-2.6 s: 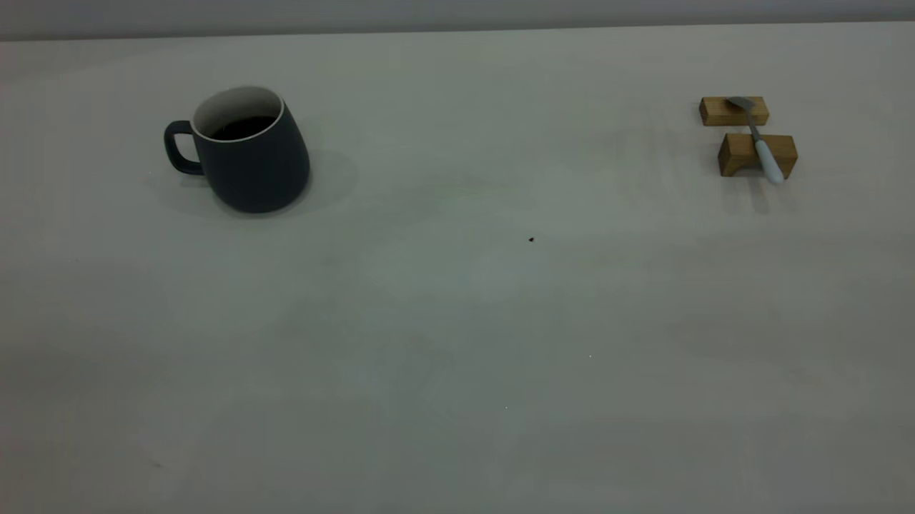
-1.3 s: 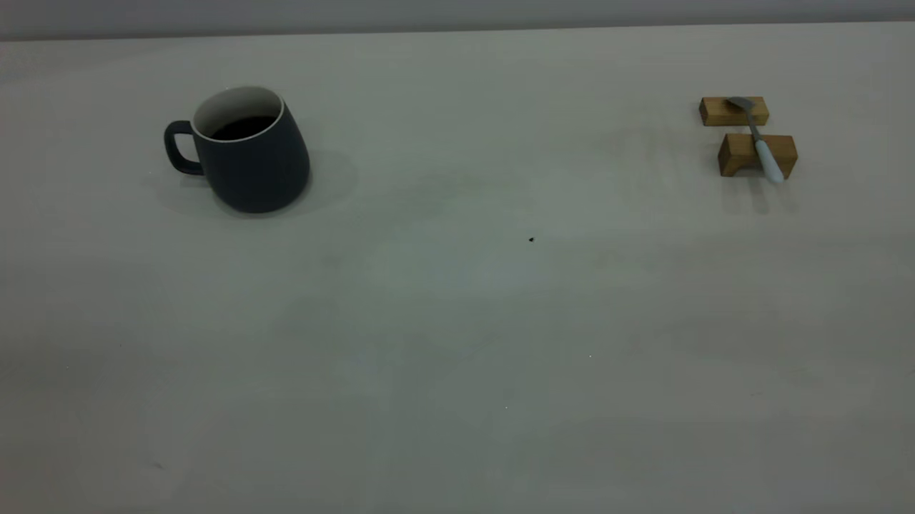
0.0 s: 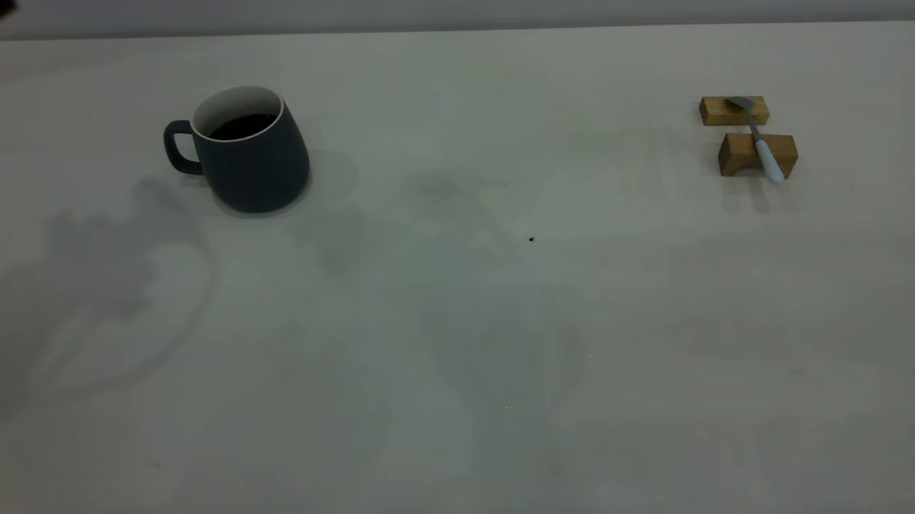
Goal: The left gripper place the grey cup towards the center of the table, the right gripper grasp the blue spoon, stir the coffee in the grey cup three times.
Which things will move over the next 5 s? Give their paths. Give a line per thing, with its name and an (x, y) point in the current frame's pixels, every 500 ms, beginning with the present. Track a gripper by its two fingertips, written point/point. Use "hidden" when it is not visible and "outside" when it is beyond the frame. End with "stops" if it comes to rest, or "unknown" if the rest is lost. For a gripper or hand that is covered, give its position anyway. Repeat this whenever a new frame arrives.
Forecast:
dark grey cup: (244, 148) (244, 148) (244, 148) (245, 149) (256, 152) (317, 157) (408, 158) (465, 160) (481, 163) stops
robot's left gripper: outside (121, 49)/(122, 99) (164, 82)/(153, 130) (194, 102)/(180, 148) (194, 128)/(189, 144) (261, 126)/(256, 142) (356, 121)/(350, 138) (427, 131)/(422, 148) (433, 133)/(428, 150) (442, 107)/(430, 155) outside/(419, 45)

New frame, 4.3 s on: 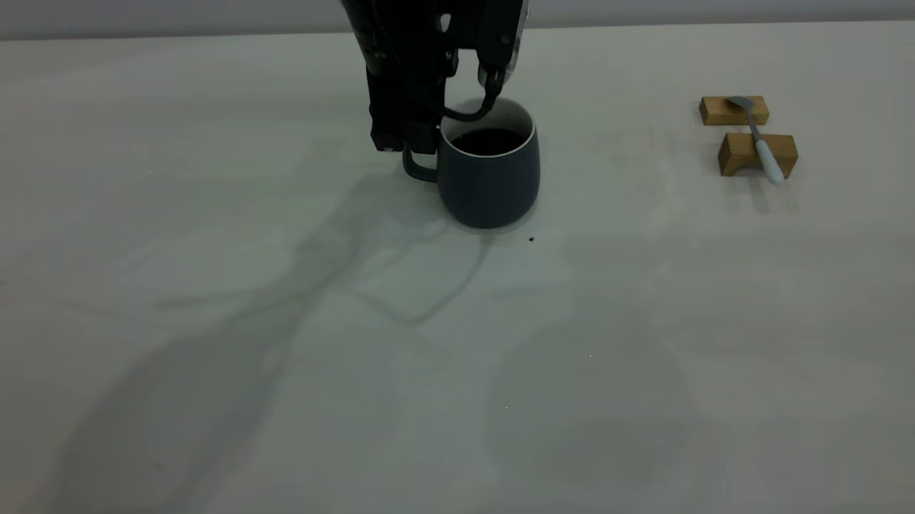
robot's left gripper: (437, 123)/(429, 151) (436, 54)/(430, 109) outside outside outside outside outside outside outside stops

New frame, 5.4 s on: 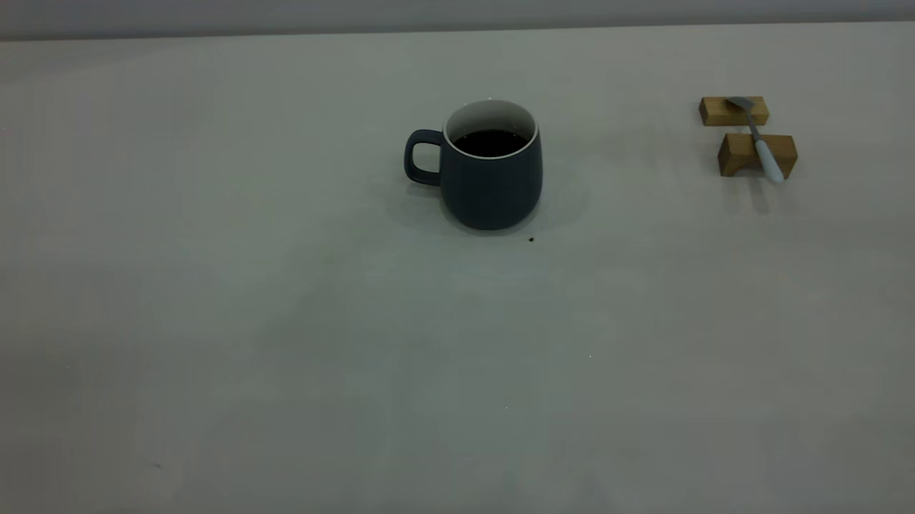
blue-handled spoon: (759, 140) (759, 140) (759, 140) (759, 140) (759, 140) (763, 140) (771, 75) (778, 10) hidden (537, 19) (502, 48)
robot's right gripper: outside outside (836, 71)/(913, 71) (770, 131)/(833, 128) (750, 161)/(807, 154) (760, 184)/(815, 177) (782, 178)/(795, 176) (754, 25)/(768, 30) outside outside outside/(475, 7)

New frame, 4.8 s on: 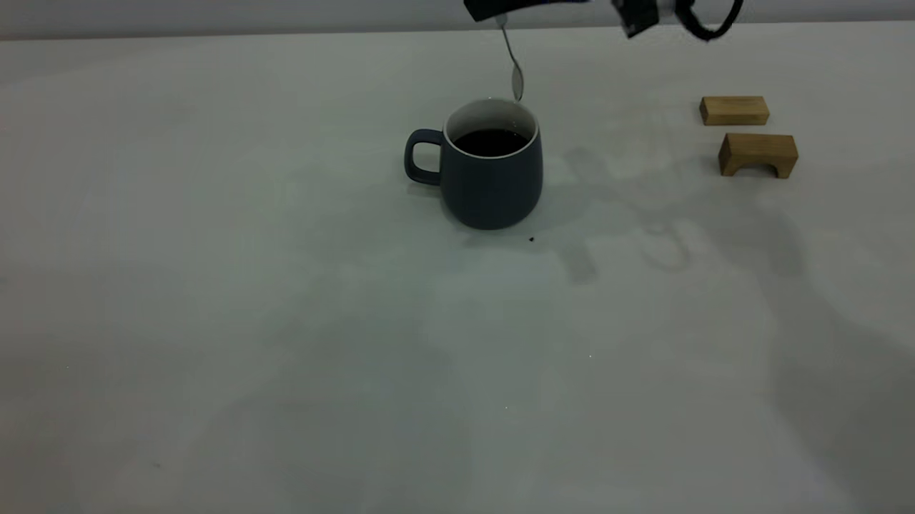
blue-handled spoon: (506, 40) (493, 66) (496, 88) (503, 108) (481, 114) (495, 117) (504, 121) (499, 122) (485, 121) (459, 117) (486, 118)
robot's right gripper: outside/(472, 2) (460, 3)/(462, 17) (460, 28)/(459, 39) (478, 59)/(476, 69) (451, 63)/(448, 71) (462, 60)/(461, 72) (454, 75)/(453, 84) (452, 65)/(451, 78) (465, 79)/(464, 88) (429, 71)/(428, 83) (456, 71)/(456, 83)

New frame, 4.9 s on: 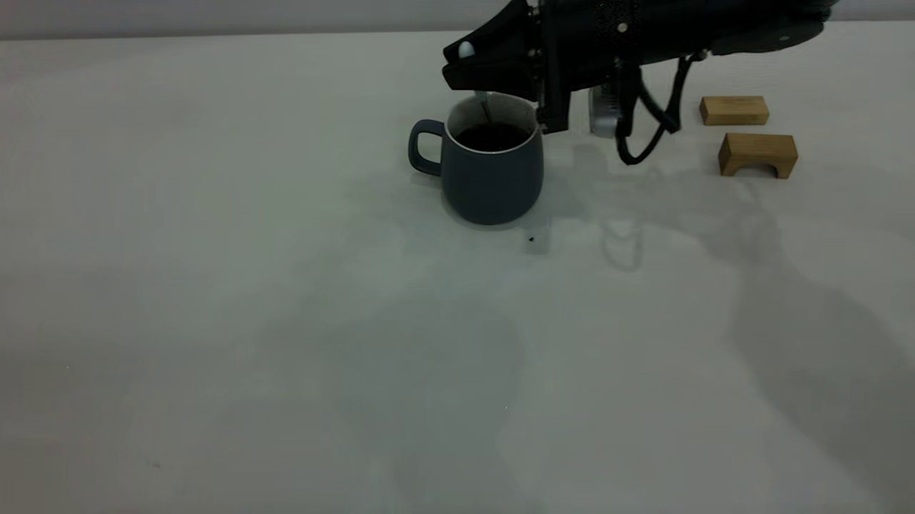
blue-handled spoon: (488, 116) (479, 126) (471, 136) stops
robot's right gripper: (452, 63)/(451, 75) (461, 106)/(463, 118) (464, 118)/(479, 165) outside/(493, 56) outside outside outside outside outside outside outside

